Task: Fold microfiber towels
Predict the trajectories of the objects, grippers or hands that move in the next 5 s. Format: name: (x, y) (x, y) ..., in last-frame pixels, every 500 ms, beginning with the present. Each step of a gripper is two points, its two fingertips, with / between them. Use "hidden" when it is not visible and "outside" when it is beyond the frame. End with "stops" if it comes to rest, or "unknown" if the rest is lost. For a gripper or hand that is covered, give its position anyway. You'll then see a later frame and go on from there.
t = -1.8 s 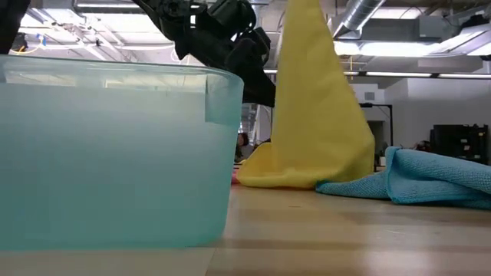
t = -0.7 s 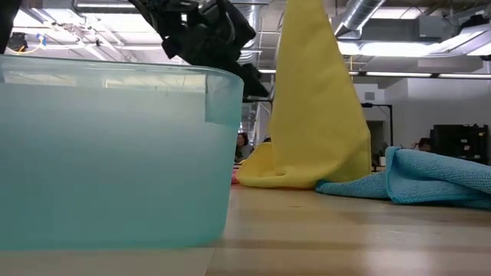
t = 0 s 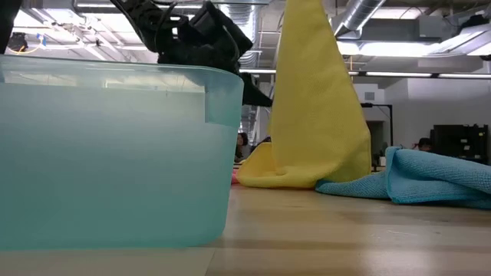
yellow microfiber towel: (310, 115) (309, 115) (309, 115) (307, 114) (294, 107) (252, 82) (218, 85) (200, 97) (185, 109) (172, 120) (170, 126)
robot's left gripper: (273, 105)/(266, 100) (279, 119)/(273, 117) (278, 118)/(275, 117) (281, 125)/(280, 125) (245, 74)/(245, 74) (175, 8)/(175, 8) (155, 12)/(155, 12) (150, 31)/(150, 31) (136, 75)/(136, 75) (88, 78)/(88, 78) (78, 101)/(78, 101)
robot's right gripper: outside outside outside outside outside outside outside (252, 3)/(252, 3) (233, 40)/(234, 40) (237, 63)/(237, 63) (249, 85)/(249, 85)

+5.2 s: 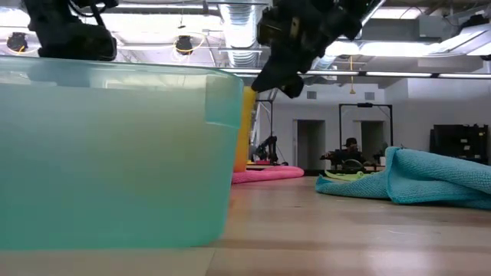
yellow microfiber towel: (169, 129) (171, 129) (175, 138) (176, 146) (176, 150) (176, 155) (177, 157) (179, 158) (180, 157) (180, 157) (179, 163)
robot's left gripper: (87, 105)/(87, 105) (94, 116)/(94, 116) (113, 121)/(113, 121) (126, 138)/(126, 138) (122, 136)/(122, 136) (120, 134)/(120, 134) (128, 134)/(128, 134) (130, 149)/(131, 150) (125, 141)/(125, 141) (127, 143)/(127, 143) (121, 145)/(122, 146)
robot's right gripper: (255, 87)/(255, 87) (255, 89)/(255, 89) (253, 113)/(253, 113) (253, 120)/(253, 120) (248, 127)/(248, 127) (246, 136)/(246, 136) (247, 139)/(248, 139) (247, 140)/(248, 140) (246, 138)/(246, 138) stops

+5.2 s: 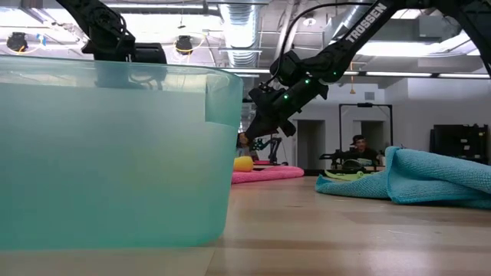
robot's left gripper: (124, 145)/(125, 146) (138, 140)/(138, 140) (142, 150)/(144, 150) (146, 141)/(153, 144) (153, 136)/(158, 136) (146, 129)/(148, 128) (130, 153)/(132, 153) (126, 158)/(128, 158) (119, 157)/(121, 158) (114, 176)/(116, 177) (113, 179)/(115, 180)
robot's right gripper: (245, 136)/(247, 138) (247, 138)/(250, 140) (247, 139)/(250, 141) (235, 128)/(237, 130) (233, 122)/(236, 126) (237, 141)/(237, 143) (246, 163)/(246, 164) (258, 172)/(258, 172) (249, 139)/(250, 140) (236, 140)/(234, 140) (246, 161)/(244, 160)

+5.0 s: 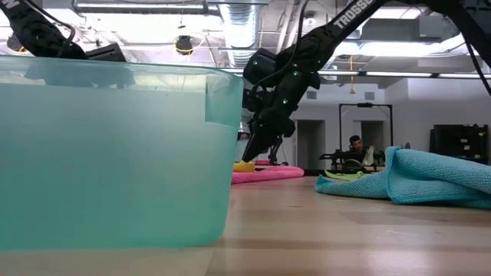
pink microfiber towel: (257, 176) (258, 176) (259, 176) (261, 176) (265, 177) stops
robot's left gripper: (113, 179)/(115, 180) (112, 180)/(114, 180) (115, 178)/(115, 179) (119, 169)/(119, 169) (127, 158)/(127, 158) (128, 158)/(128, 158) (128, 158)/(128, 158) (123, 158)/(123, 158) (122, 148)/(122, 148) (128, 145)/(128, 145) (129, 143)/(129, 143)
robot's right gripper: (246, 161)/(244, 160) (249, 173)/(247, 171) (254, 179)/(253, 179) (253, 168)/(253, 168) (264, 171)/(264, 172) (266, 171)/(264, 172) (266, 173)/(266, 173) (270, 160)/(270, 160) (259, 142)/(259, 142) (255, 140)/(255, 140) (250, 144)/(250, 144)

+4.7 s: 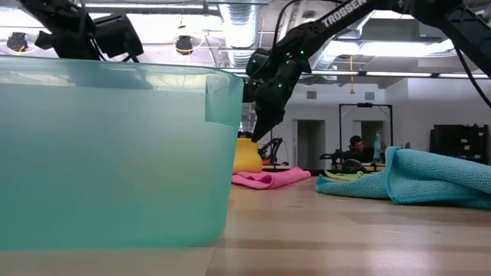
yellow microfiber towel: (179, 163) (178, 163) (179, 164) (179, 170) (179, 172) (179, 172) (179, 172) (179, 172) (171, 172) (143, 174) (127, 175)
robot's left gripper: (130, 144)/(130, 144) (131, 142)/(131, 142) (132, 143)/(137, 142) (141, 147)/(150, 145) (142, 149)/(150, 147) (111, 179)/(112, 179) (144, 128)/(144, 128) (140, 158)/(140, 158) (116, 185)/(116, 185) (72, 182)/(72, 182) (94, 136)/(94, 136)
robot's right gripper: (253, 141)/(253, 141) (250, 143)/(250, 144) (253, 144)/(253, 144) (247, 141)/(248, 141) (249, 131)/(249, 134) (261, 153)/(262, 155) (241, 145)/(241, 146) (242, 145)/(244, 148) (245, 147)/(247, 149) (262, 165)/(265, 166) (285, 174)/(287, 173)

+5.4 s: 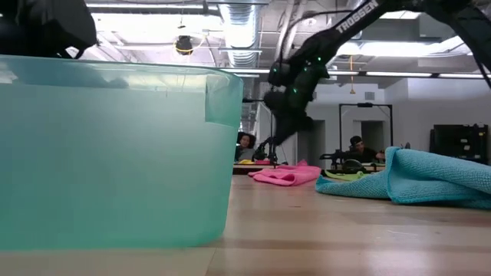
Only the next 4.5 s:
yellow microfiber towel: (127, 175) (136, 175) (169, 173) (186, 172) (189, 172) stops
robot's left gripper: (105, 152)/(105, 152) (111, 170)/(111, 170) (129, 185)/(129, 185) (145, 184)/(145, 184) (171, 136)/(171, 136) (195, 144)/(195, 144) (179, 186)/(179, 186) (178, 186)/(178, 186) (179, 186)/(179, 186) (192, 178)/(192, 178)
robot's right gripper: (271, 142)/(274, 144) (233, 130)/(242, 136) (233, 141)/(244, 145) (241, 156)/(251, 160) (240, 155)/(248, 159) (255, 155)/(266, 161) (245, 152)/(257, 157) (244, 171)/(257, 174) (239, 181)/(250, 184) (244, 173)/(245, 174)

